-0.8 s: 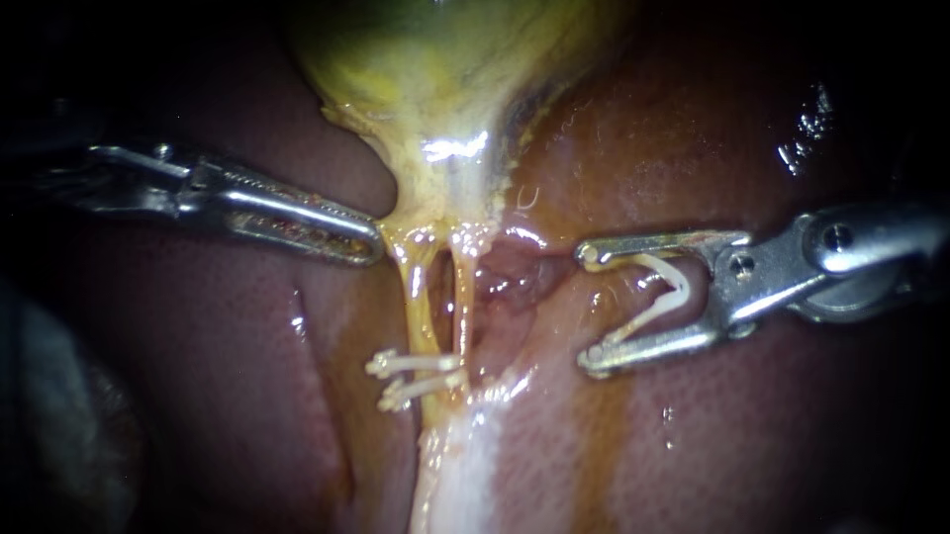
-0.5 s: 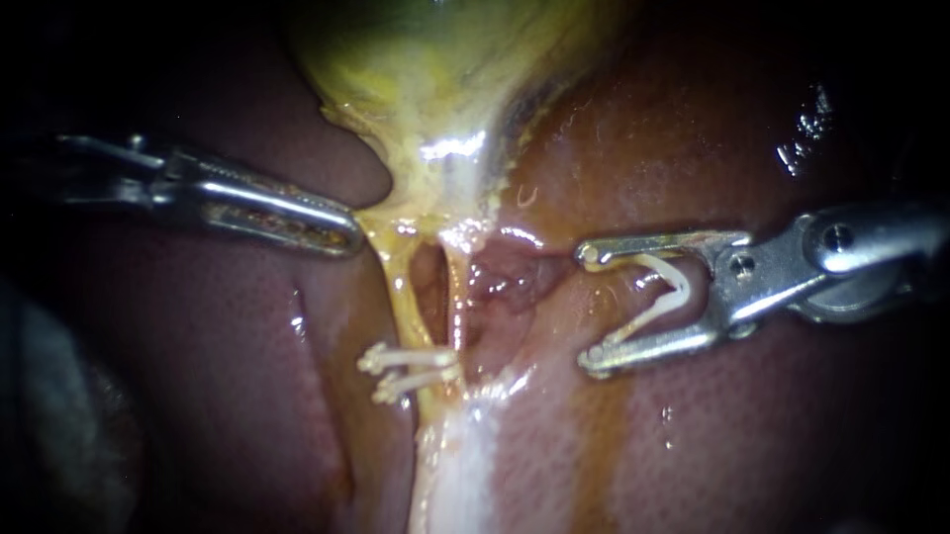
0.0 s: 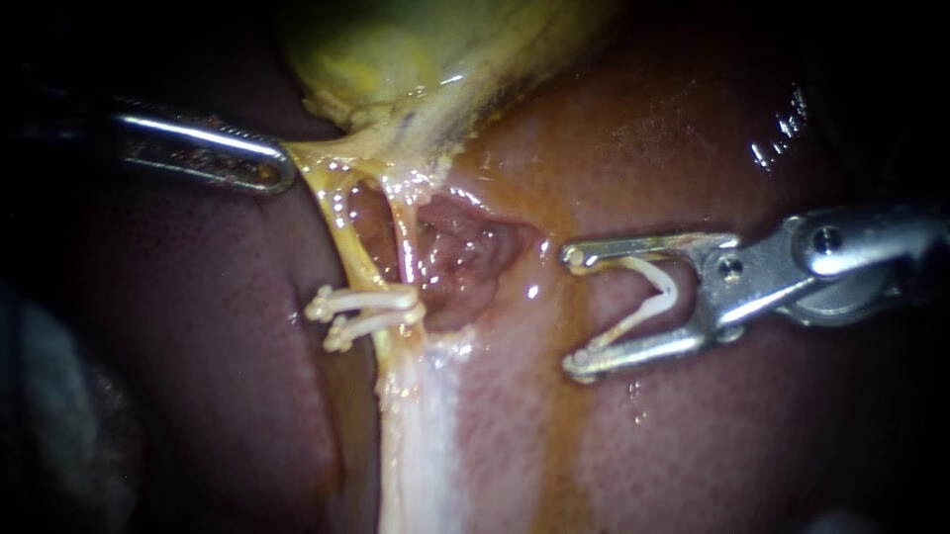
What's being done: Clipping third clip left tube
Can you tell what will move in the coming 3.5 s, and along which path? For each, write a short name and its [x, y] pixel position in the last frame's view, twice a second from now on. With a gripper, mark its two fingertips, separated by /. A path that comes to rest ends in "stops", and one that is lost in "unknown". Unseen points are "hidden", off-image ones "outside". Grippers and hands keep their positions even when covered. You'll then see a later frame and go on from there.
white surgical clip: [632, 301] [502, 298] [464, 275] [426, 252] [378, 249] [346, 242] [343, 223] [340, 205]
left gripper: [291, 154]/[288, 179] [301, 163]/[297, 188] [305, 167]/[300, 192] [308, 170]/[304, 196] [310, 171]/[305, 198] stops
right gripper: [564, 257]/[567, 368] [436, 263]/[429, 359] [405, 242]/[391, 327] [373, 221]/[353, 296] [324, 219]/[304, 289] [291, 217]/[272, 280] [286, 206]/[270, 256] [282, 196]/[267, 233]

